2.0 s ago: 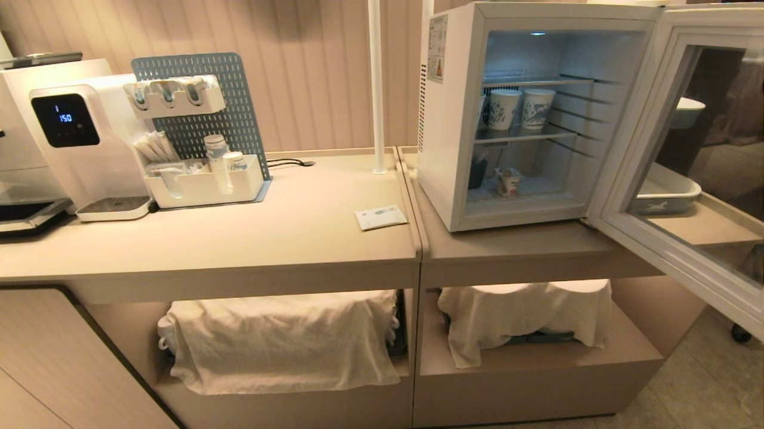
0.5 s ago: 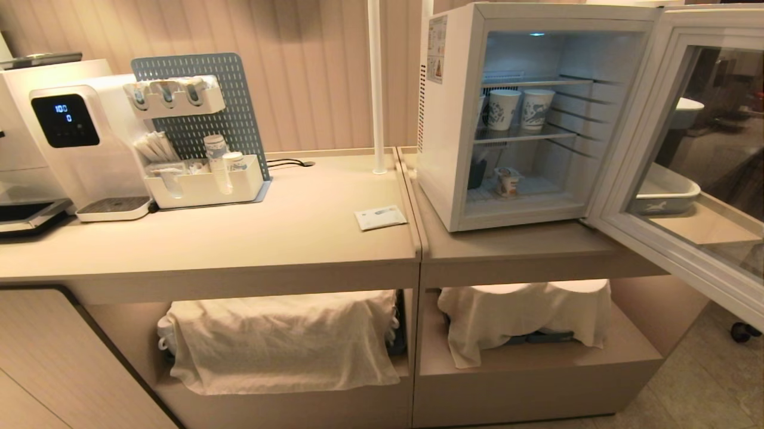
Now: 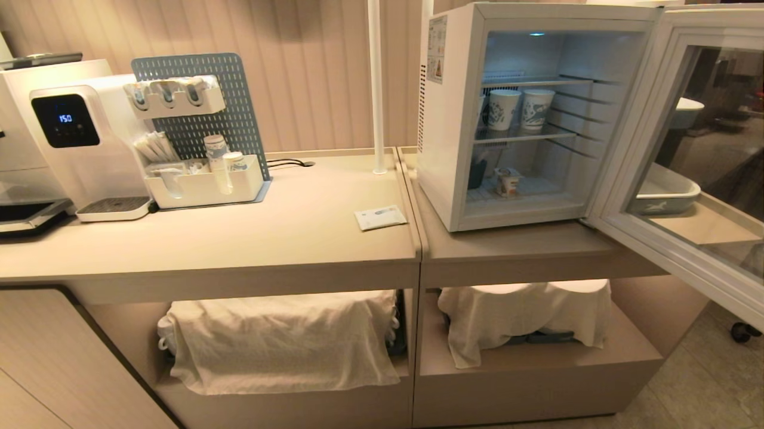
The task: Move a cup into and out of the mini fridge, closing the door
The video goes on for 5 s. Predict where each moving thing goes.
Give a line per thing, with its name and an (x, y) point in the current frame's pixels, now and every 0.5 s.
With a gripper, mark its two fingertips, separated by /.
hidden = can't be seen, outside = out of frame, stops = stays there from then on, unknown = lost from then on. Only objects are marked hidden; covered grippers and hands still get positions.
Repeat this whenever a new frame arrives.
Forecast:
robot's right gripper: outside outside outside outside outside outside outside outside outside (647, 245)/(647, 244) outside

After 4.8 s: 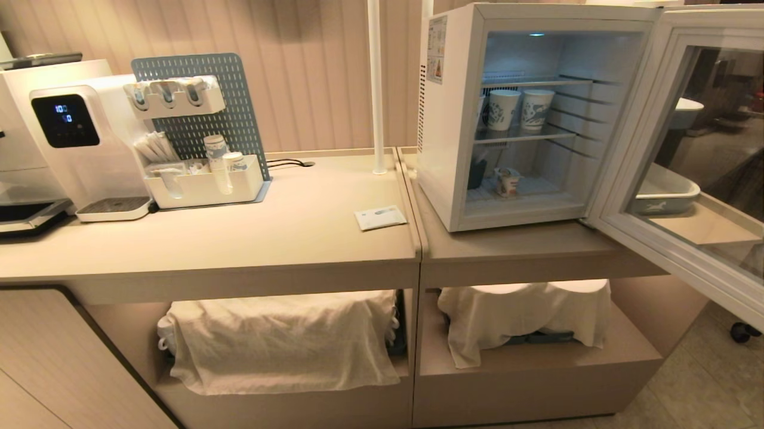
robot's right gripper: outside outside (664, 245)/(665, 245) (594, 228)/(595, 228) (554, 226)/(555, 226) (542, 222)/(543, 222) (541, 212)/(542, 212) (533, 211)/(534, 211) (524, 210)/(525, 210) (522, 204)/(523, 204) (522, 211)/(523, 211)

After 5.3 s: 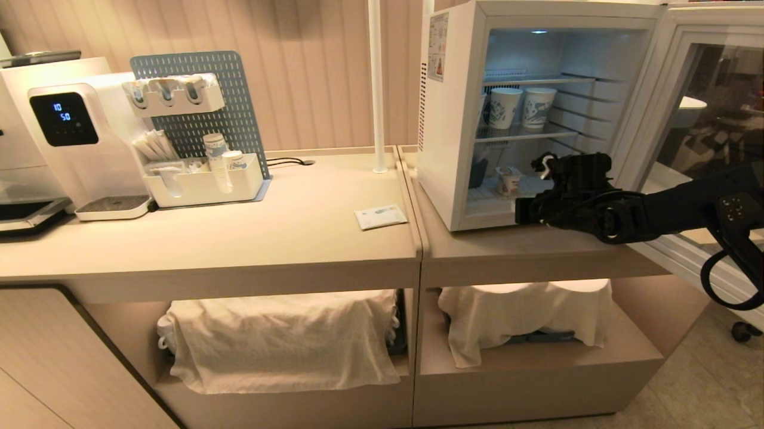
robot's right gripper: (517, 211)/(526, 210) (509, 199)/(539, 197) (510, 188)/(548, 185) (502, 193)/(541, 191) (496, 207)/(534, 204) (493, 192)/(532, 190) (495, 181)/(535, 177) (496, 183)/(537, 178) (498, 188)/(535, 184) (514, 192)/(514, 192) (510, 195)/(511, 194)

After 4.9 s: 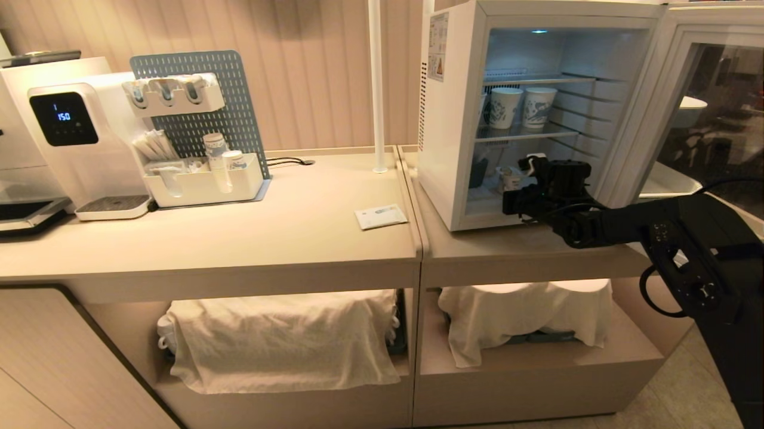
robot's right gripper: (510, 194)/(511, 194) (502, 192)/(522, 190) (496, 192)/(528, 188) (494, 192)/(530, 189) (497, 196)/(534, 192) (497, 197)/(535, 193) (503, 192)/(522, 190) (512, 190)/(513, 190) (514, 191)/(519, 190) (505, 191)/(531, 188) (511, 202)/(547, 198)

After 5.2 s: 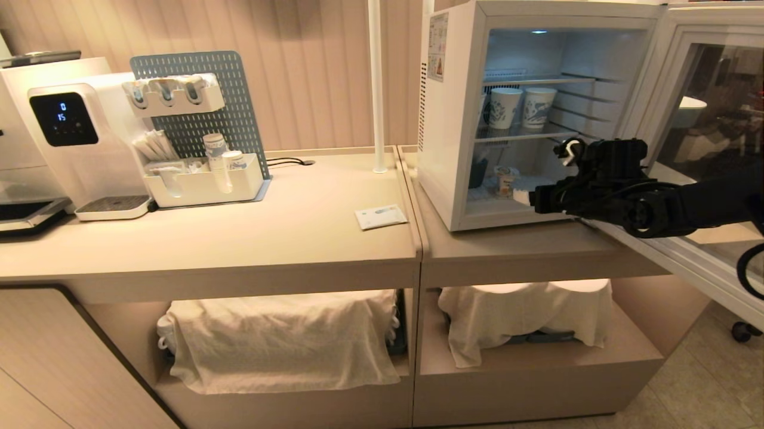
small yogurt cup: (505, 181) (505, 181) (505, 181) (505, 181) (505, 181) (505, 181) (505, 182) (506, 186) (513, 194) (521, 200) (521, 200)
robot's right gripper: (517, 199)/(557, 195) (548, 214)/(598, 208) (626, 258)/(694, 249) outside outside outside outside stops

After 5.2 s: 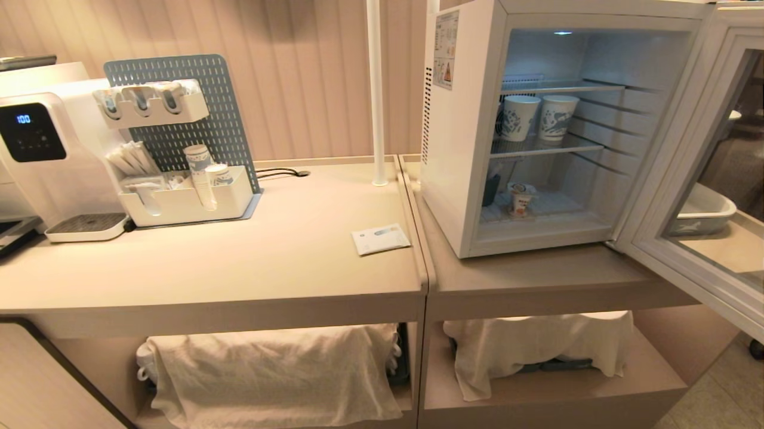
robot's right gripper: outside outside outside (626, 270)/(697, 271) (559, 262)/(614, 267) (535, 221)/(583, 228) (538, 227)/(573, 231) (540, 225)/(541, 225) (531, 215)/(532, 215) (532, 225)/(538, 225) (518, 225)/(549, 225)

